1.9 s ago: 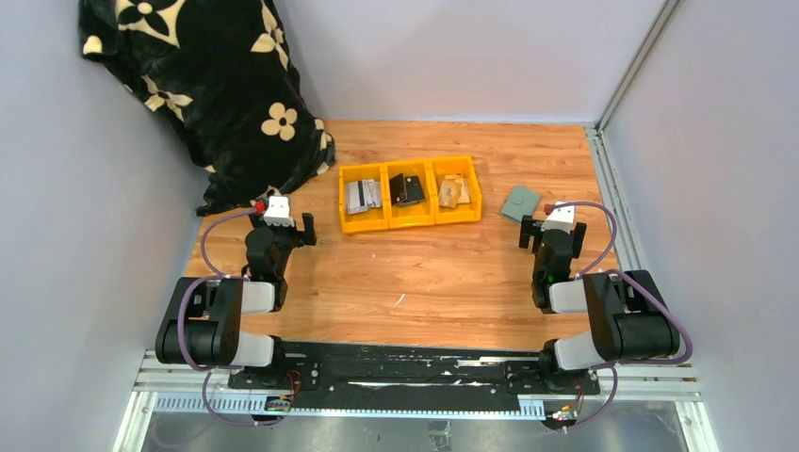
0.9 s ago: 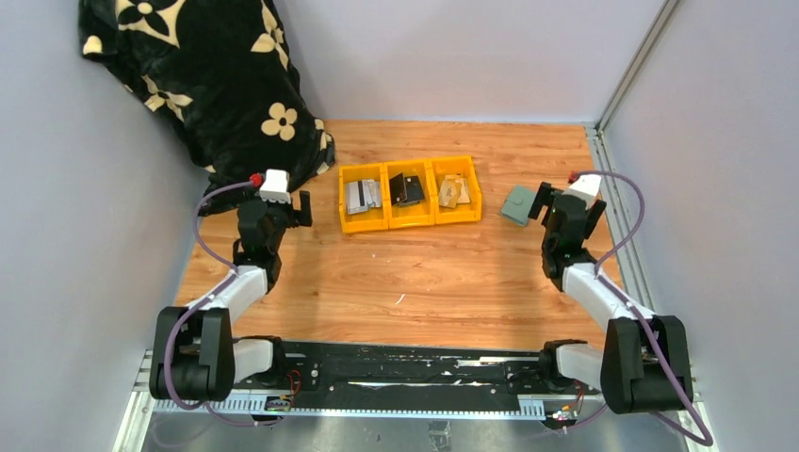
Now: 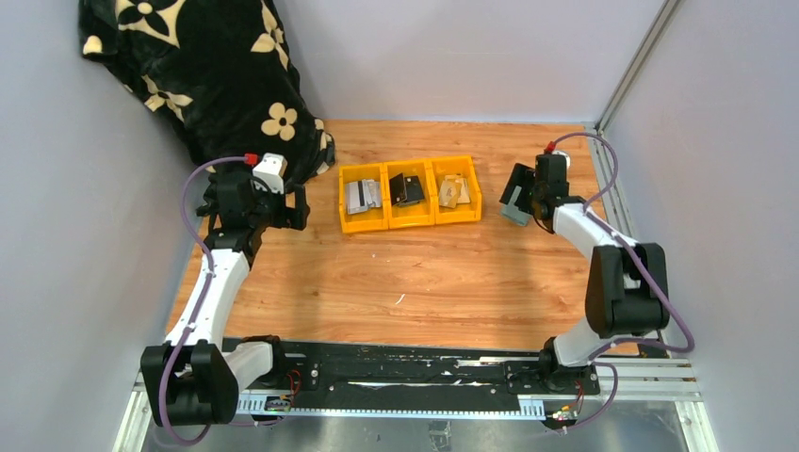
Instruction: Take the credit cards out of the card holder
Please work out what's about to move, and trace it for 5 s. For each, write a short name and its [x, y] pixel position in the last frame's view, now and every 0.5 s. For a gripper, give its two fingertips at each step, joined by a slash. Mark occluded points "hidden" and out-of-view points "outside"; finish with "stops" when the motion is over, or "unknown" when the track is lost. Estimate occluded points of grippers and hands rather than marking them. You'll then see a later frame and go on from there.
green card holder: [519, 205] [519, 205] [519, 205] hidden hidden [519, 205] [520, 207] [517, 208] [464, 213] [410, 218] [371, 210]
yellow three-compartment bin: [409, 194] [409, 194] [408, 194] [402, 201] [403, 210] stops
robot's left gripper: [275, 199]/[309, 206] [278, 202]/[311, 211] [277, 203]/[310, 212] [276, 203]/[310, 213] [276, 204]/[310, 214] [277, 204]/[310, 215] [277, 201]/[311, 212] [278, 202]/[311, 214] [285, 199]/[317, 211] [317, 209]/[345, 226] [320, 219]/[352, 235]
robot's right gripper: [505, 196]/[534, 207] [476, 171]/[497, 175] [471, 185]/[475, 185] [471, 205]/[472, 205] [463, 205]/[481, 204] [500, 177]/[530, 186] [509, 197]/[536, 208] [507, 200]/[529, 209] [502, 203]/[521, 212] [403, 208]/[421, 216] [337, 198]/[353, 208]

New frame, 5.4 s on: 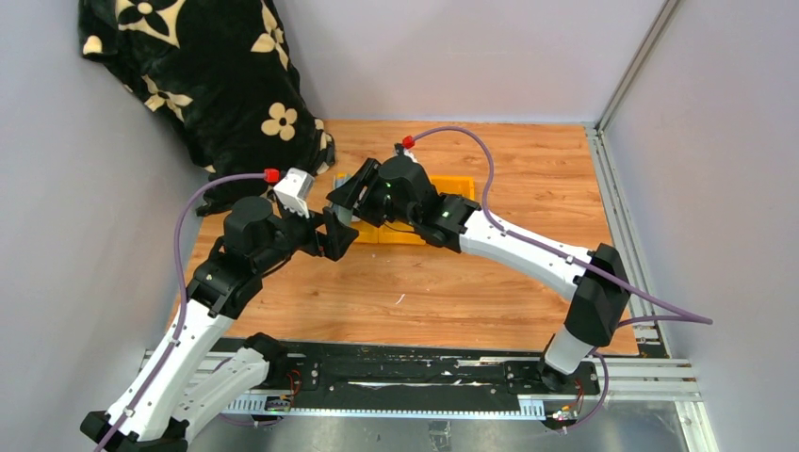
green card holder: [343, 202] [340, 203] [349, 224] [364, 260] [359, 275] [360, 278] [363, 274] [359, 262] [349, 248] [332, 236] [328, 233]
robot's left gripper: [326, 217]/[357, 230] [330, 214]/[336, 216] [344, 231]/[348, 237] [350, 270]/[353, 277] [348, 281]/[350, 287] [348, 280]/[350, 287] [344, 267]/[353, 297] [350, 268]/[352, 275] [341, 249]/[344, 253] [324, 242]/[329, 245] [325, 241]/[330, 243]
robot's right gripper: [329, 196]/[345, 207] [322, 193]/[342, 207] [362, 214]/[378, 205] [382, 251]/[378, 222] [367, 283]/[361, 256] [364, 281]/[361, 263] [366, 281]/[366, 273] [360, 272]/[361, 264] [358, 242]/[374, 230] [356, 228]/[380, 221] [326, 242]/[344, 235]

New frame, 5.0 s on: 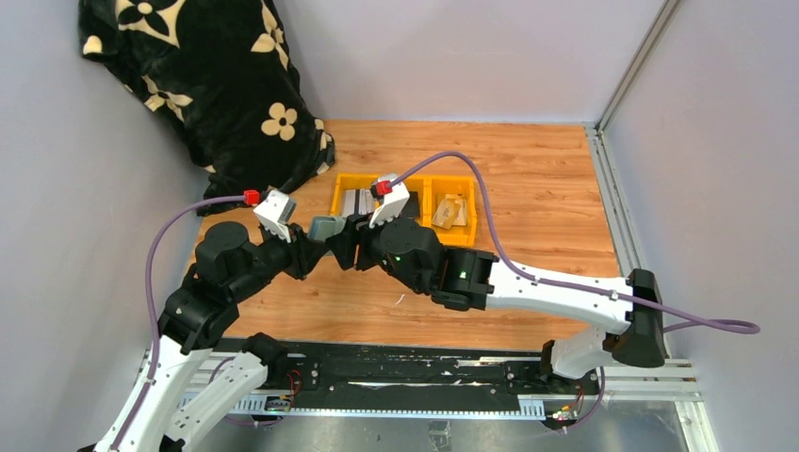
green card holder: [328, 234] [328, 232] [327, 231] [329, 229] [337, 233] [342, 240] [343, 245] [353, 251] [356, 259] stops
robot's left gripper: [325, 241]/[330, 243] [327, 242]/[332, 245] [323, 237]/[329, 240] [327, 234]/[332, 236] [330, 234]/[335, 237] [333, 245]/[338, 248] [331, 248]/[336, 252] [344, 256]/[347, 261] [343, 263]/[346, 269] stops
robot's right gripper: [327, 240]/[346, 233] [329, 236]/[344, 233] [334, 227]/[335, 227] [340, 224]/[340, 224] [348, 224]/[348, 224] [377, 214]/[377, 214] [376, 248]/[388, 235] [369, 258]/[376, 237] [379, 279]/[382, 251] [369, 271]/[369, 239] [361, 254]/[358, 240]

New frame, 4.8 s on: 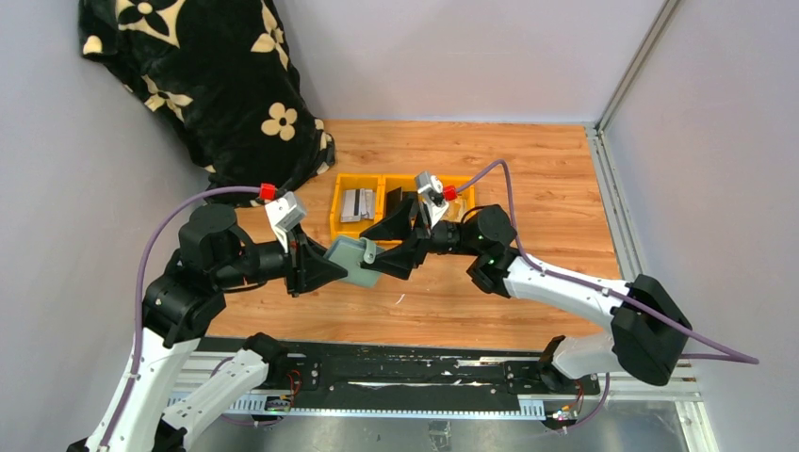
green card holder: [353, 261] [357, 266] [355, 272] [359, 284] [355, 294] [359, 288] [364, 288] [368, 286] [368, 281] [365, 286] [360, 284]
robot's left gripper: [346, 266]/[348, 271] [345, 269]/[347, 275] [340, 267]/[348, 291] [340, 268]/[349, 290] [344, 283]/[344, 283] [350, 284]/[350, 284] [358, 282]/[358, 282] [358, 282]/[358, 282] [359, 281]/[359, 281] [354, 270]/[357, 290] [342, 285]/[344, 304]
robot's right gripper: [361, 262]/[359, 236] [364, 241]/[361, 229] [356, 230]/[356, 230] [341, 250]/[341, 250] [333, 271]/[333, 253] [384, 291]/[389, 255] [402, 314]/[410, 281] [391, 300]/[400, 267] [370, 288]/[376, 260] [371, 279]/[371, 279] [369, 277]/[369, 277]

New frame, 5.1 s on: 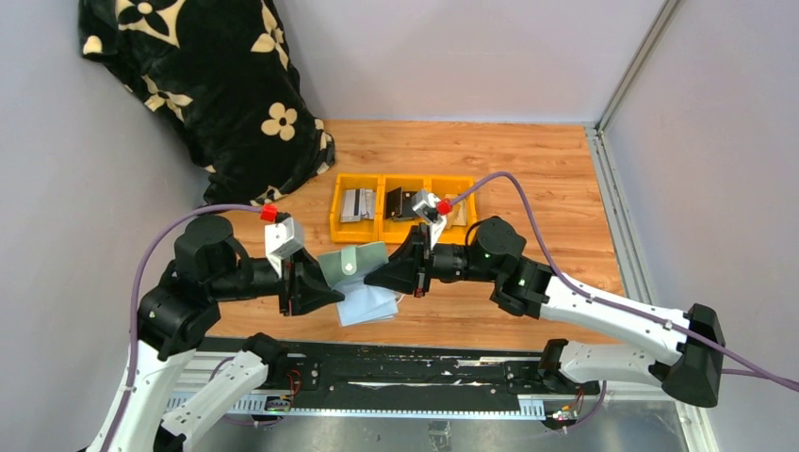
green card holder: [360, 283] [355, 274] [358, 262] [358, 255] [360, 264] [358, 275] [363, 284] [361, 291] [358, 273] [353, 245] [355, 246]
black credit card: hidden hidden hidden hidden hidden [350, 265] [353, 278] [348, 287] [348, 271] [348, 246] [350, 246]
robot's left gripper: [343, 282]/[346, 296] [351, 265]/[351, 265] [355, 253]/[355, 253] [355, 251]/[355, 251] [357, 262]/[357, 262] [340, 249]/[347, 261] [345, 265]/[350, 283] [346, 292]/[347, 298] [346, 278]/[346, 279] [350, 251]/[351, 251] [355, 252]/[355, 252]
robot's right gripper: [364, 278]/[364, 278] [362, 288]/[363, 276] [383, 306]/[381, 289] [382, 282]/[383, 278] [366, 274]/[368, 257] [360, 268]/[360, 267] [359, 282]/[359, 282] [352, 294]/[352, 294] [367, 266]/[369, 248] [376, 247]/[378, 240] [360, 249]/[359, 245]

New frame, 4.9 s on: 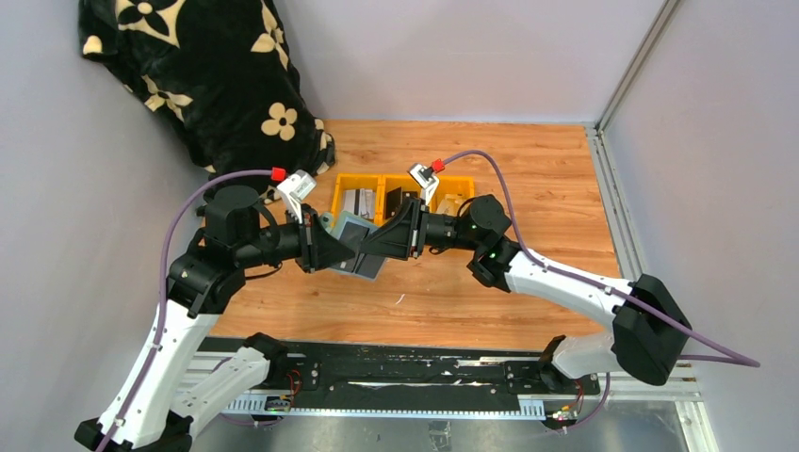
green card holder: [355, 246] [355, 244] [355, 241] [355, 240] [350, 238] [358, 244] [361, 244] [355, 241] [349, 235] [336, 234] [338, 241]
black credit card: [350, 246] [350, 244] [350, 241] [351, 241] [348, 241] [356, 246] [361, 250] [370, 251] [394, 244] [403, 197] [403, 201]
robot's left gripper: [355, 253]/[355, 253] [354, 251]/[355, 251] [354, 249]/[355, 249] [355, 249]/[355, 249] [354, 249]/[354, 249] [358, 253]/[359, 254] [358, 253]/[359, 254] [357, 251]/[358, 252] [346, 242]/[346, 243] [329, 238]/[330, 239] [330, 248]/[331, 249]
robot's right gripper: [360, 249]/[360, 245] [362, 251]/[361, 247] [364, 253]/[363, 249] [363, 252]/[362, 249] [355, 248]/[355, 248] [366, 255]/[366, 255] [373, 258]/[373, 258] [368, 252]/[367, 250] [395, 249]/[395, 249] [400, 194]/[400, 194] [397, 204]/[397, 204]

